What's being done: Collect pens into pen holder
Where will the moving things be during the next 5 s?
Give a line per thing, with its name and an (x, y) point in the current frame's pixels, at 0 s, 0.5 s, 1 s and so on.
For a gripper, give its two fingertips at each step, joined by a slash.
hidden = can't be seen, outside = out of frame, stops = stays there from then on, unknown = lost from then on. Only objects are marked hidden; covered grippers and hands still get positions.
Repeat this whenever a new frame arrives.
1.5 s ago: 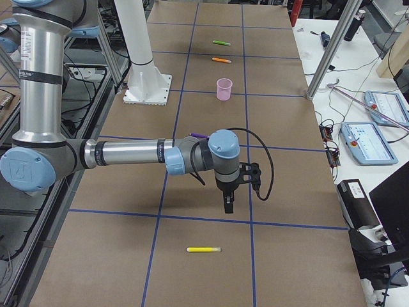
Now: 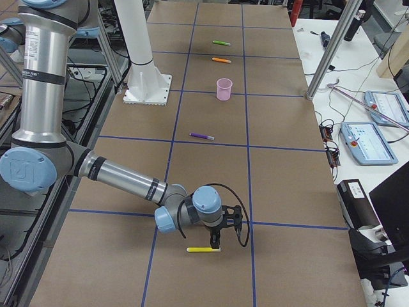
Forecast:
yellow pen: (204, 249) (204, 249) (204, 249) (205, 249) (208, 246) (211, 244) (228, 222) (248, 182) (257, 141) (256, 113) (247, 95)
robot's left gripper: outside outside outside outside outside outside outside outside outside/(240, 1) (247, 1)/(239, 6) (247, 3)/(239, 8)
robot's right gripper: (218, 221)/(217, 243) (216, 229)/(215, 247) (211, 240)/(210, 256) (207, 246)/(206, 259) (205, 248)/(204, 259) (207, 249)/(207, 253) (227, 225)/(227, 229) (252, 180)/(253, 184) (261, 138)/(262, 141) (257, 108)/(259, 111) (247, 88)/(248, 91)

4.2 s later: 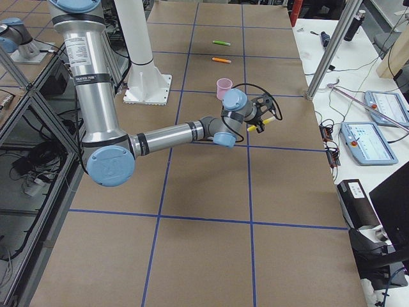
yellow pen: (261, 124) (252, 106) (243, 87) (235, 76) (230, 81) (226, 86) (224, 88) (224, 88) hidden hidden hidden
robot's left gripper: outside/(239, 4) (247, 2)/(239, 7) (247, 3)/(239, 8) (247, 5)/(239, 10) (248, 6)/(240, 11) (248, 6)/(240, 11) (247, 6)/(240, 11) (242, 17)/(236, 21) (234, 34)/(229, 40) (227, 40)/(223, 45) (225, 44)/(223, 46)
robot's right gripper: (261, 123)/(263, 126) (254, 99)/(255, 102) (243, 81)/(244, 84) (234, 74)/(235, 76) (229, 76)/(230, 78) (227, 74)/(229, 78) (227, 69)/(231, 79) (241, 78)/(243, 90) (253, 94)/(253, 107) (257, 104)/(258, 117) (258, 110)/(260, 124)

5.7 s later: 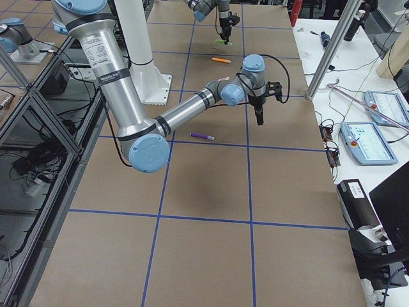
green pen: (224, 42) (232, 47) (232, 58) (227, 72) (227, 77) (226, 79) (226, 83) (225, 86) stops
robot's left gripper: (226, 44)/(225, 45) (236, 47)/(235, 48) (237, 58)/(234, 58) (232, 71)/(229, 71) (230, 77)/(227, 77) (231, 77)/(229, 77) (236, 74)/(224, 75) (243, 70)/(231, 72) (253, 55)/(244, 58) (253, 41)/(246, 46) (253, 40)/(245, 45)
robot's right gripper: (258, 110)/(260, 124) (258, 111)/(260, 125) (258, 112)/(260, 126) (258, 112)/(260, 126) (258, 111)/(261, 125) (258, 110)/(261, 124) (258, 110)/(261, 124) (256, 111)/(258, 126) (243, 115)/(242, 128) (228, 120)/(225, 132) (215, 127)/(211, 137)

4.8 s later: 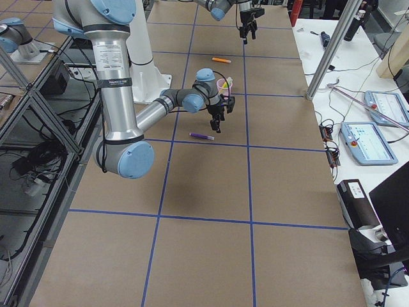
purple pen: (202, 136) (202, 136) (202, 136) (202, 136) (201, 137) (205, 132) (214, 118) (224, 104) (230, 94) (237, 83) (238, 80)
robot's right gripper: (222, 122)/(218, 133) (212, 130)/(208, 139) (207, 133)/(204, 139) (205, 135)/(203, 140) (204, 137)/(203, 140) (204, 137)/(202, 140) (206, 130)/(205, 132) (225, 106)/(224, 109) (239, 87)/(238, 89) (243, 79)/(243, 81) (240, 77)/(239, 80)

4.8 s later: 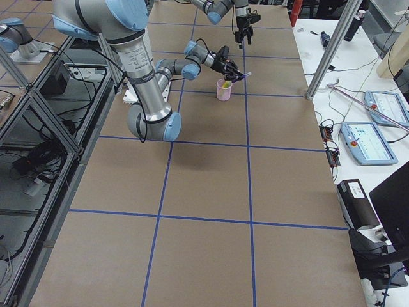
purple pen: (240, 78) (235, 82) (229, 86) (226, 88) (226, 88) hidden hidden hidden hidden hidden hidden
robot's left gripper: (249, 45)/(241, 50) (248, 46)/(240, 50) (248, 46)/(240, 50) (247, 47)/(239, 52) (238, 57)/(233, 62) (231, 58)/(228, 64) (228, 57)/(225, 63) (225, 61)/(223, 65) (224, 63)/(224, 64) (226, 61)/(225, 62) (231, 62)/(230, 63)
robot's right gripper: (243, 77)/(242, 79) (236, 78)/(235, 80) (233, 75)/(232, 79) (236, 65)/(234, 78) (249, 76)/(247, 88) (260, 91)/(259, 104) (262, 99)/(263, 113) (262, 102)/(263, 117) stops

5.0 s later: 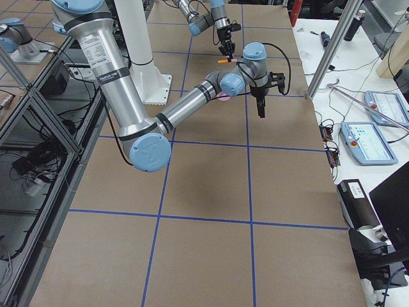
orange pen: (228, 61) hidden hidden hidden hidden hidden (224, 86) stops
robot's left gripper: (231, 62)/(230, 63) (235, 63)/(232, 64) (232, 72)/(229, 72) (231, 73)/(229, 74) (234, 73)/(226, 73) (236, 71)/(225, 72) (242, 63)/(233, 66) (251, 40)/(244, 43) (254, 17)/(248, 21) (246, 3)/(241, 8) outside/(232, 3)
robot's right gripper: (262, 103)/(263, 117) (262, 102)/(263, 117) (262, 102)/(263, 117) (262, 102)/(263, 117) (263, 102)/(263, 117) (266, 106)/(268, 121) (267, 132)/(271, 150) (248, 175)/(253, 195) (222, 200)/(226, 223) (215, 202)/(216, 225) (213, 204)/(213, 227)

